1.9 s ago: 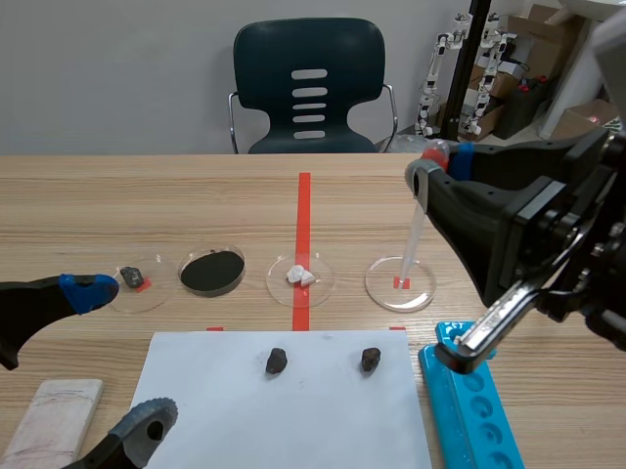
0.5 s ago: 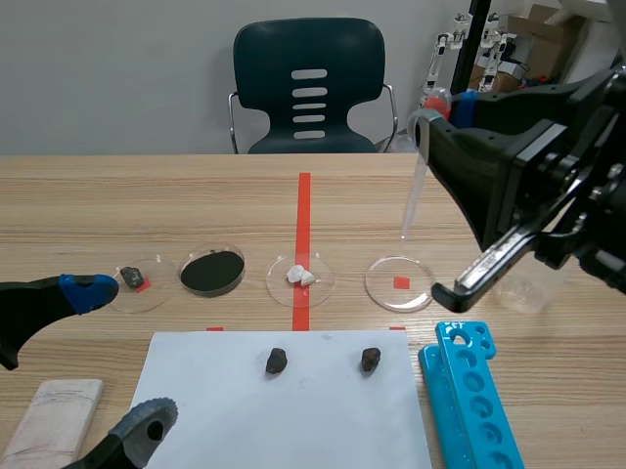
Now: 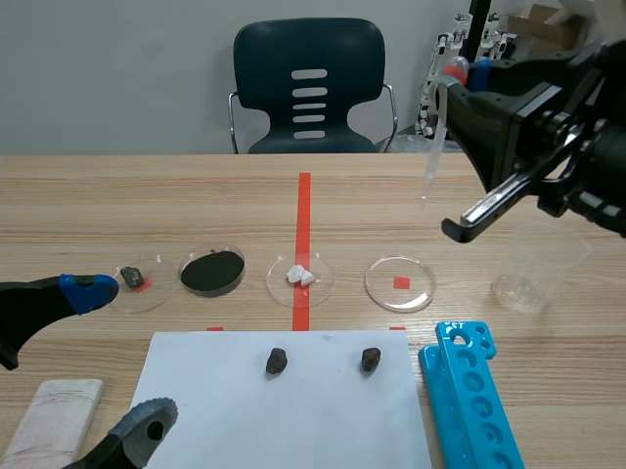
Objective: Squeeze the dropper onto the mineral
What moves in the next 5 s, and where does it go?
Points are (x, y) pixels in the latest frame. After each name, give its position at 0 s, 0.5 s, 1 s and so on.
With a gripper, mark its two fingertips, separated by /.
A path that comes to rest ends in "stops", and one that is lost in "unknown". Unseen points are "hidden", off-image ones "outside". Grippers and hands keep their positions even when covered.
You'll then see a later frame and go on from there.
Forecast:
clear plastic dropper with red band: (441, 126) (401, 160) (388, 180) (374, 167) (350, 173) (320, 191) (302, 201) stops
robot's right gripper: (439, 100)/(447, 95) (397, 139)/(404, 134) (384, 159)/(389, 155) (373, 154)/(378, 151) (336, 134)/(342, 131) (294, 157)/(299, 154) (298, 180)/(303, 177) stops

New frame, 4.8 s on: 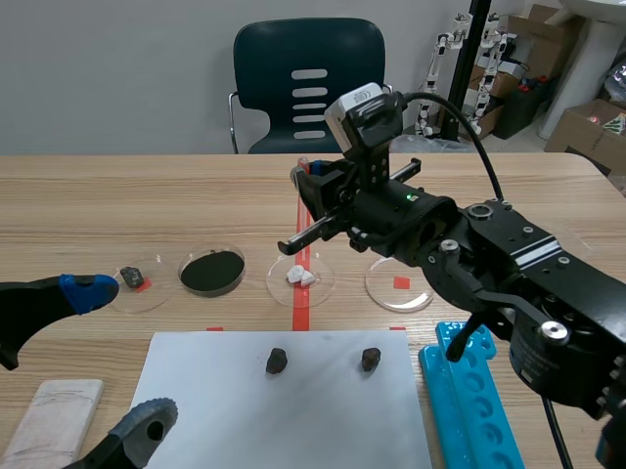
clear plastic dropper with red band: (302, 201) (303, 191) (303, 180) (312, 155) (352, 127) (401, 133) (423, 151) stops
robot's right gripper: (300, 179)/(301, 178) (300, 179)/(301, 178) (300, 178)/(301, 177) (298, 135)/(300, 134) (349, 76)/(352, 74) (407, 95)/(410, 93) (421, 115)/(424, 113) stops

